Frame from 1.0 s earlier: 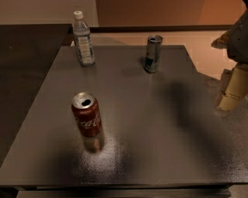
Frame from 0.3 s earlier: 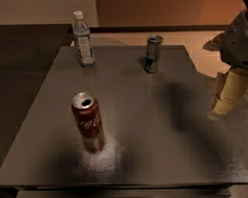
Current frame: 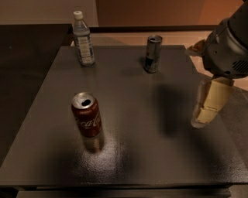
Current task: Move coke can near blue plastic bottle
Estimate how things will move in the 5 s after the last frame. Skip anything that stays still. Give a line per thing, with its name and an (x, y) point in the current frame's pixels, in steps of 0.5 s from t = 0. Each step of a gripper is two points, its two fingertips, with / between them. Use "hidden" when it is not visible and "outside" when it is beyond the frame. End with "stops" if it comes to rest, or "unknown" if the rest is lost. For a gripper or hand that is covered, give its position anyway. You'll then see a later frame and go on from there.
red Coca-Cola can: (87, 114) (87, 114) (87, 114) (87, 114) (87, 114) (87, 114) (87, 115) (86, 113) (83, 106) (84, 89) (85, 80)
robot gripper with tan fingers: (197, 125)/(186, 52) (165, 134)/(155, 61) (136, 140)/(130, 69) (118, 142)/(115, 75) (102, 144)/(105, 80) (93, 146)/(97, 82) (86, 139)/(90, 89) (81, 127)/(86, 92) (78, 115)/(84, 84) (78, 97)/(84, 68) (78, 87)/(85, 61)

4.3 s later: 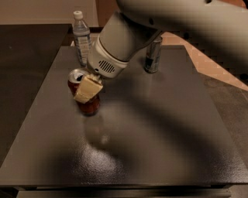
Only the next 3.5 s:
red Coca-Cola can: (84, 92) (85, 83) (85, 75) (87, 67) (90, 63) (91, 61) (91, 61) (92, 63)
robot gripper with tan fingers: (77, 100)/(84, 71) (78, 90)/(85, 64) (79, 80)/(85, 57) (80, 71)/(87, 50) (82, 66)/(89, 47) (84, 64)/(90, 45) (83, 65)/(90, 46) (80, 69)/(88, 42)

